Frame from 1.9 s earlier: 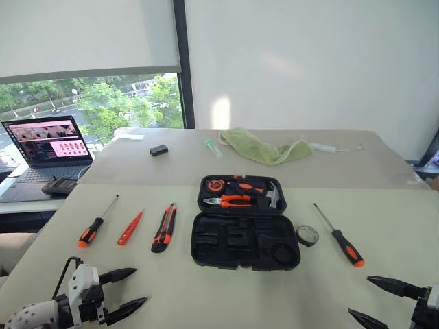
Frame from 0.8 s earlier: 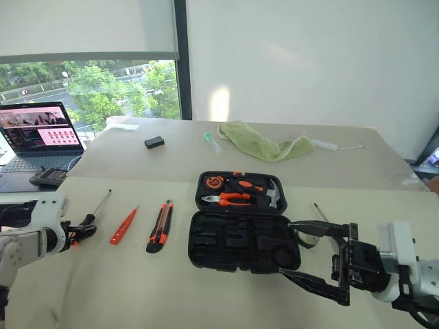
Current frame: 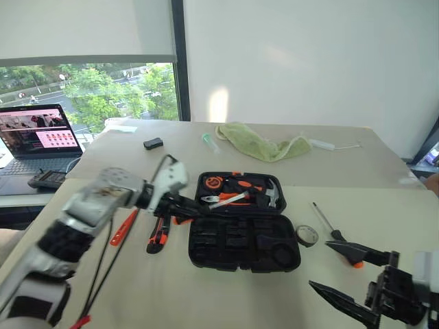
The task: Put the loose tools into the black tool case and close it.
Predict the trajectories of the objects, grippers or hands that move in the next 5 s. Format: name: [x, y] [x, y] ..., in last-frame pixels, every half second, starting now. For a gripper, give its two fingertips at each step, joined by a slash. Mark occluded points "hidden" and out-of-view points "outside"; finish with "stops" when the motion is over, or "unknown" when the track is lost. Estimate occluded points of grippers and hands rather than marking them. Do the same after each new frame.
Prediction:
black and orange screwdriver: [203, 209] [222, 217] [232, 220] [232, 220] [230, 221] [229, 221] [229, 221] [225, 220] [228, 221] stops
black and orange screwdriver: [342, 241] [347, 244] [347, 244] [349, 244] [346, 244] [347, 244] [345, 243] [302, 209] [265, 228] [266, 231] [267, 232]
left gripper: [204, 208]/[205, 213] [223, 214]/[221, 219] [236, 217]/[234, 222] [234, 197]/[237, 202] [232, 211]/[232, 217] [234, 207]/[240, 222] [236, 209]/[242, 242] [211, 202]/[221, 233] [190, 200]/[202, 230] [187, 205]/[197, 235] [188, 203]/[200, 234]
right gripper: [324, 243]/[309, 282] [338, 247]/[315, 286] [336, 246]/[311, 282] [335, 243]/[309, 279] [343, 236]/[314, 261] [351, 227]/[323, 241] [344, 242]/[332, 249] [309, 214]/[304, 223] [274, 226]/[276, 233] [271, 223]/[272, 229] [257, 196]/[254, 202]

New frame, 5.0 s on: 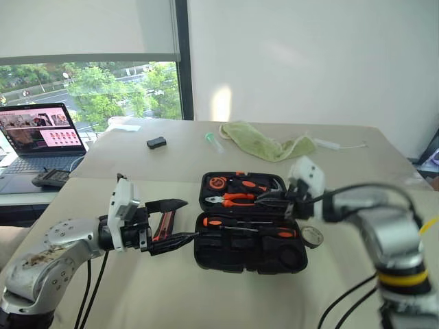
orange voltage tester pen: hidden hidden hidden hidden [125, 224] [204, 223] [230, 232] [230, 234] stops
left gripper: [188, 203]/[200, 234] [190, 199]/[202, 228] [181, 199]/[195, 225] [154, 211]/[163, 225] [127, 222]/[130, 224] [198, 219]/[200, 226] [225, 229]/[224, 236] [228, 227]/[227, 232] [228, 222]/[229, 226] [218, 223]/[220, 226] [196, 226]/[202, 229]
right gripper: [257, 196]/[254, 202] [244, 223]/[246, 227] [241, 222]/[244, 225] [260, 220]/[257, 243] [278, 219]/[270, 260] [295, 229]/[283, 269] [318, 238]/[303, 279] [322, 237]/[306, 278] [321, 234]/[304, 274] [317, 232]/[300, 271] [306, 227]/[291, 266]

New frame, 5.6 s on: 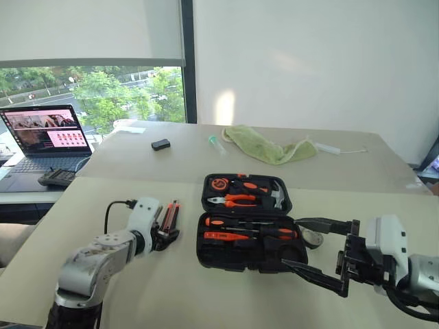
orange and black utility knife: [167, 225] [191, 234] [222, 245] [235, 252] stops
roll of black tape: [312, 238] [311, 237] [310, 237] [311, 237] [312, 238] [313, 238] [311, 238] [311, 238] [311, 238] [303, 244] [295, 251]
left gripper: [170, 230]/[180, 232] [189, 239]/[195, 243] [210, 246]/[211, 254] [220, 252]/[219, 261] [223, 250]/[222, 260] [232, 222]/[228, 243] [232, 240]/[233, 245] [230, 245]/[228, 252] [217, 223]/[221, 263] [213, 227]/[219, 264] [210, 230]/[218, 266]
right gripper: [294, 221]/[281, 260] [303, 229]/[289, 268] [313, 238]/[298, 277] [318, 243]/[301, 282] [320, 243]/[302, 281] [322, 243]/[305, 282] [327, 241]/[309, 278] [325, 238]/[307, 273] [324, 230]/[316, 251] [306, 237]/[301, 259] [288, 243]/[287, 267]

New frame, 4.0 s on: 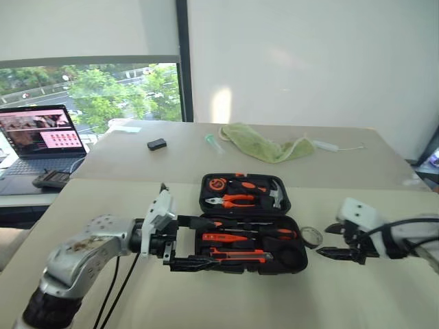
black and orange screwdriver: [230, 223] [230, 223] [230, 223] [230, 223] [230, 221] [227, 222] [225, 220] [224, 213] [224, 221] hidden hidden
black and orange screwdriver: [267, 232] [267, 232] [267, 232] [267, 232] [267, 231] [264, 231] [261, 228] [259, 225] [259, 237] hidden hidden
orange voltage tester pen: [226, 238] [226, 237] [226, 236] [226, 236] [226, 235] [222, 236] [221, 234] [218, 227] [215, 235] hidden hidden
orange and black utility knife: [237, 256] [237, 255] [237, 255] [237, 255] [237, 254] [234, 255] [233, 252] [228, 245] [222, 256] hidden hidden
roll of black tape: [311, 238] [303, 244] [295, 251] [292, 252] [290, 254] [287, 254] [284, 250] [280, 248] [276, 265] hidden hidden
black tool case: [249, 224] [249, 224] [249, 224] [249, 224] [249, 223] [246, 223] [244, 220] [243, 205] [240, 239] [238, 259] [236, 243]
left gripper: [217, 223]/[221, 263] [213, 227]/[219, 264] [210, 230]/[218, 266] [208, 233]/[218, 269] [189, 197]/[208, 213] [200, 186]/[205, 188] [202, 190]/[204, 194] [196, 171]/[197, 175] [178, 199]/[183, 208] [168, 214]/[175, 225] [182, 217]/[183, 219]
right gripper: [324, 230]/[316, 251] [306, 237]/[301, 259] [288, 243]/[287, 267] [286, 241]/[286, 263] [270, 201]/[264, 210] [281, 193]/[279, 197] [276, 195]/[274, 199] [289, 189]/[288, 193] [306, 229]/[300, 241] [307, 277]/[300, 293] [282, 282]/[280, 286]

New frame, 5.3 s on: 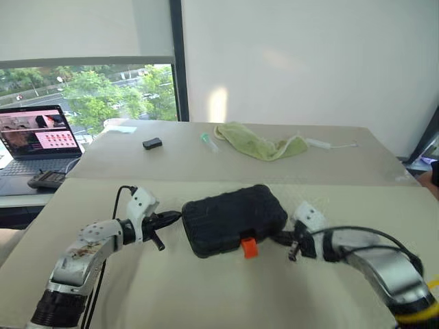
black tool case: [234, 221] [234, 217] [233, 213] [233, 212] [232, 212] [231, 211] [230, 210] [230, 209] [224, 206] stops
left gripper: [180, 212]/[182, 215] [197, 213]/[198, 227] [214, 213]/[215, 238] [218, 213]/[219, 241] [218, 214]/[220, 241] [219, 215]/[219, 243] [220, 217]/[220, 245] [222, 217]/[222, 245] [219, 219]/[221, 247] [212, 213]/[219, 241] [204, 206]/[215, 231]
right gripper: [272, 233]/[270, 237] [269, 230]/[259, 238] [265, 227]/[247, 239] [262, 229]/[247, 238] [259, 230]/[247, 238] [257, 224]/[244, 233] [257, 224]/[249, 231] [254, 223]/[251, 227] [246, 220]/[244, 223] [248, 226]/[246, 228] [261, 227]/[257, 232]

